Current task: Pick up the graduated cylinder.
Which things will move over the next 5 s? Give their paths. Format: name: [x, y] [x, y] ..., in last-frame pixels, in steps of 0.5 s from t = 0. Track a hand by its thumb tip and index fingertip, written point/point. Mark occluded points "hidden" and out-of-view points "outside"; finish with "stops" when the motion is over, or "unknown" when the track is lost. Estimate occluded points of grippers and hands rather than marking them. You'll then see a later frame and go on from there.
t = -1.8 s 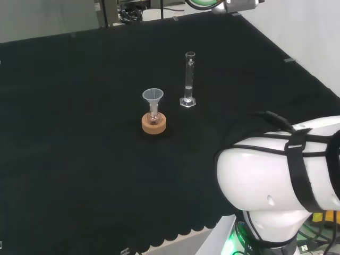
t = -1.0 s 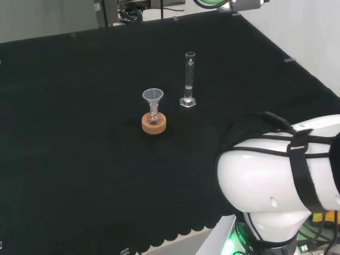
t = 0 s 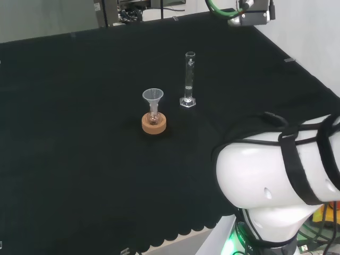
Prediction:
white and black robot hand: outside outside [197, 23]/[203, 9] [200, 20]/[208, 5] [202, 22]/[210, 6] [195, 43]/[203, 26] [193, 60]/[199, 41] [193, 70]/[197, 51] [190, 77]/[193, 57] [188, 81]/[190, 61] [187, 81]/[188, 62]

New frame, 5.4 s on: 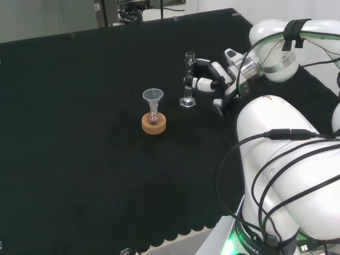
clear glass graduated cylinder: [189, 80] [189, 80] [189, 80] [189, 80] [189, 80] [189, 80] [189, 80] [189, 80] [190, 80] [190, 75] [189, 69]
white and black robot hand: [186, 81]/[186, 63] [186, 82]/[185, 64] [185, 82]/[184, 66] [185, 83]/[183, 68] [184, 83]/[182, 70] [184, 83]/[182, 71] [184, 83]/[183, 71] [185, 83]/[183, 71] [185, 82]/[185, 72] [184, 78]/[182, 69] [183, 73]/[181, 64]

